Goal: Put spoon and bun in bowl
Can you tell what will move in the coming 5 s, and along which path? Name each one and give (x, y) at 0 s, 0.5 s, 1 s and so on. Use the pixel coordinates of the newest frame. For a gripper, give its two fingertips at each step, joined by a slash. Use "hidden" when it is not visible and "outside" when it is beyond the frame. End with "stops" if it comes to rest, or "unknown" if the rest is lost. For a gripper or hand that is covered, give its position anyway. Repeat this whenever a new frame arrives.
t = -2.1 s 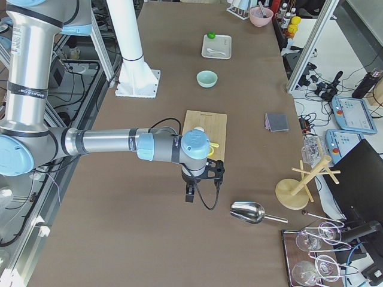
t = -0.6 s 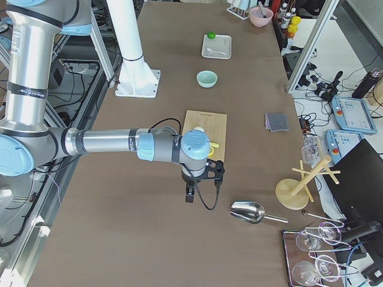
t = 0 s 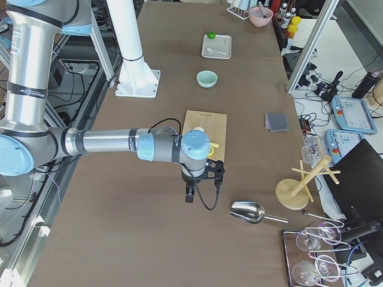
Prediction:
robot's left gripper: outside outside outside outside outside (225, 5)/(222, 10) (227, 18)/(224, 23) (228, 30)/(225, 35) (225, 40)/(221, 46) (222, 46)/(218, 52) (220, 49)/(217, 54)
robot's right gripper: (192, 177)/(190, 198) (192, 177)/(189, 198) (192, 178)/(189, 198) (192, 178)/(189, 199) (194, 174)/(192, 195) (207, 160)/(207, 180) (212, 148)/(215, 168) (216, 137)/(219, 155) (217, 127)/(221, 145) (217, 124)/(220, 141) (216, 124)/(219, 141)

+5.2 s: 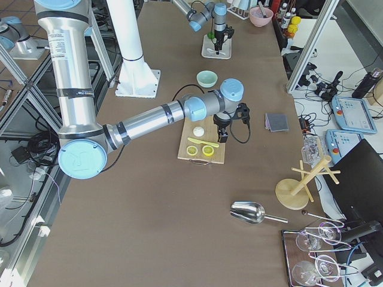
white spoon: (215, 51) (215, 51) (221, 48) (225, 47) (220, 53) (216, 58) (212, 63) stops
robot's left gripper: (220, 50)/(217, 54) (218, 52)/(217, 54) (221, 50)/(220, 52) (230, 46)/(229, 47) (224, 53)/(224, 54) (218, 61)/(218, 61) (216, 63)/(216, 64) stops
robot's right gripper: (216, 124)/(219, 141) (215, 124)/(219, 140) (215, 120)/(219, 137) (212, 113)/(214, 129) (208, 114)/(210, 129) (203, 116)/(205, 129) (203, 117)/(205, 130) (204, 122)/(207, 135) (202, 123)/(203, 136) (197, 126)/(198, 138) (194, 127)/(195, 131)

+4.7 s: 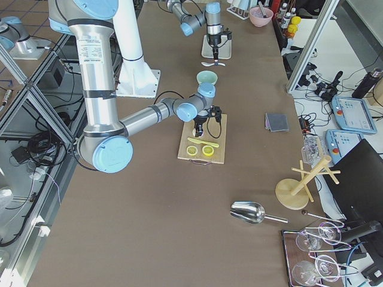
white spoon: (212, 64) (213, 65) (214, 66) hidden hidden hidden hidden hidden (212, 79) stops
white round bun: (198, 132) (201, 123) (204, 114) (205, 105) (205, 96) (206, 86) (206, 82) (206, 79) stops
robot's left gripper: (216, 65)/(216, 65) (216, 64)/(216, 65) (217, 67)/(217, 68) (218, 72)/(218, 72) (213, 74)/(213, 75) (216, 65)/(215, 68) (228, 43)/(225, 47) (235, 27)/(231, 32) (236, 24)/(232, 29) (236, 22)/(232, 27) (234, 12)/(230, 17)
robot's right gripper: (195, 127)/(196, 136) (195, 123)/(196, 127) (201, 111)/(202, 114) (203, 106)/(204, 108) (205, 101)/(205, 102) (206, 89)/(206, 91) (204, 76)/(204, 78) (203, 71)/(203, 72) (199, 70)/(199, 76) (202, 60)/(201, 71) (203, 70)/(205, 82)

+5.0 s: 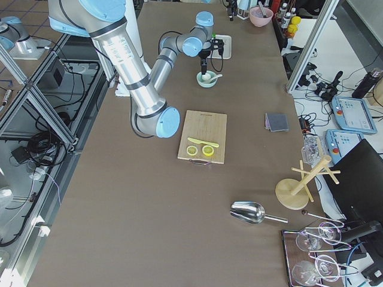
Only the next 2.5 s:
robot's left gripper: (234, 13)/(230, 18) (231, 4)/(227, 10) outside outside stops
robot's right gripper: (203, 68)/(205, 80) (212, 98)/(213, 110) (211, 133)/(213, 147) (206, 163)/(209, 181) (202, 182)/(203, 203) (202, 183)/(203, 204)

